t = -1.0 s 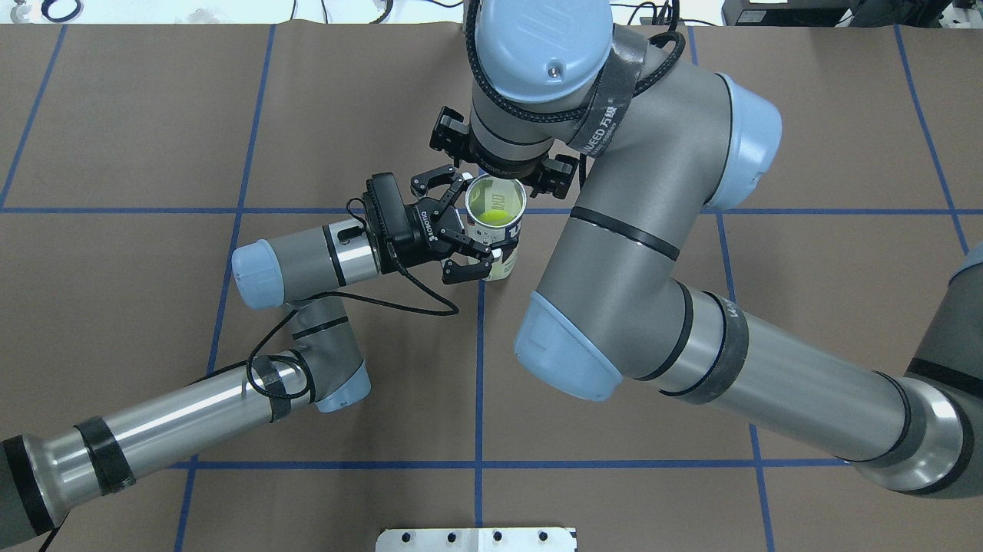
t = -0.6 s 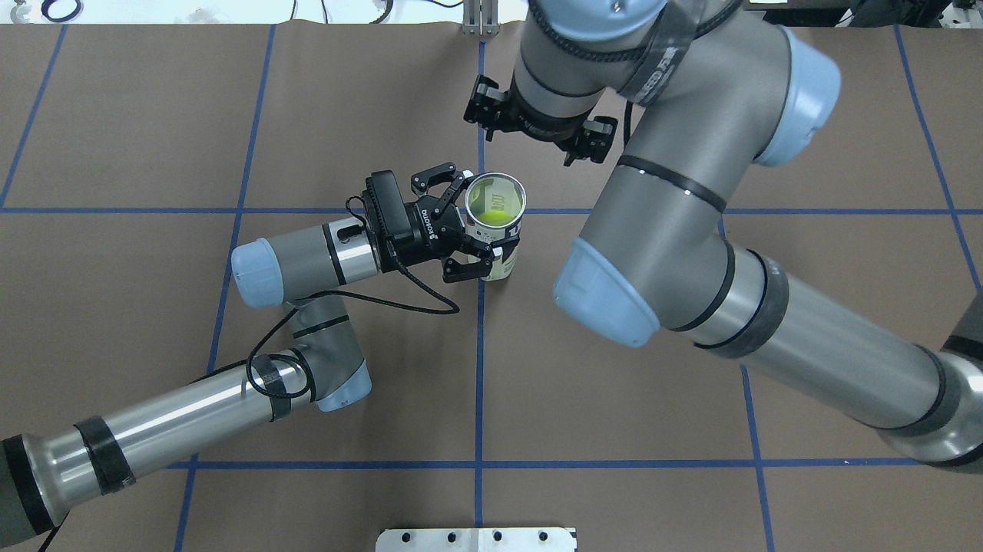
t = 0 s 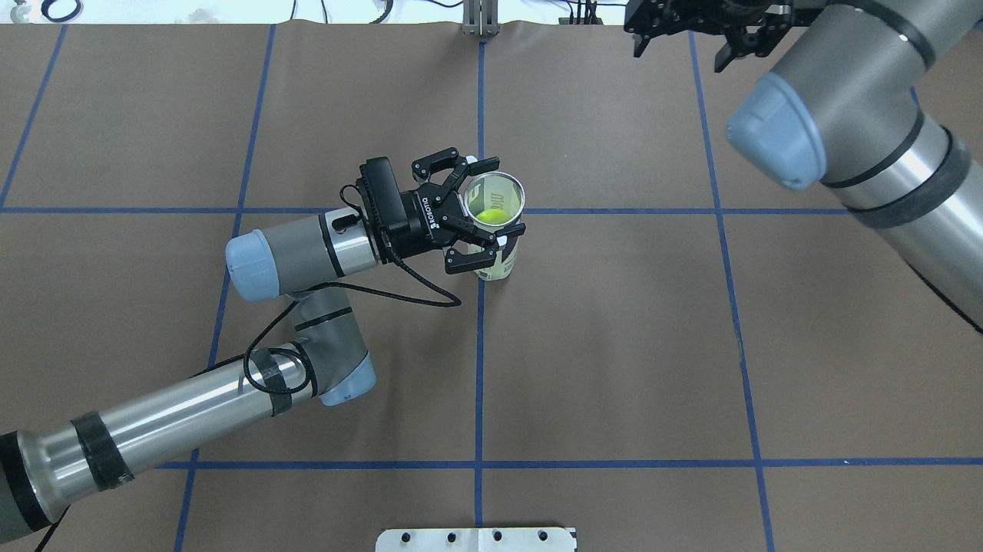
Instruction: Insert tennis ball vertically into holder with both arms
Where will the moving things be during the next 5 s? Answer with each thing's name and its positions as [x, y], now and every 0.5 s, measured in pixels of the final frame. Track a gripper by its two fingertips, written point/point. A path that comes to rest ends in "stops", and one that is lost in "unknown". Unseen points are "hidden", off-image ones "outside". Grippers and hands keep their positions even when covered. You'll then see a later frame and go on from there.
robot's left gripper: [499, 165]/[523, 226] [498, 129]/[524, 191] [451, 64]/[484, 123] outside/[386, 55] outside/[234, 2] outside/[77, 13] outside outside outside outside outside
robot's right gripper: [637, 54]/[710, 67] [796, 43]/[869, 40] [942, 69]/outside outside outside outside outside outside outside outside outside

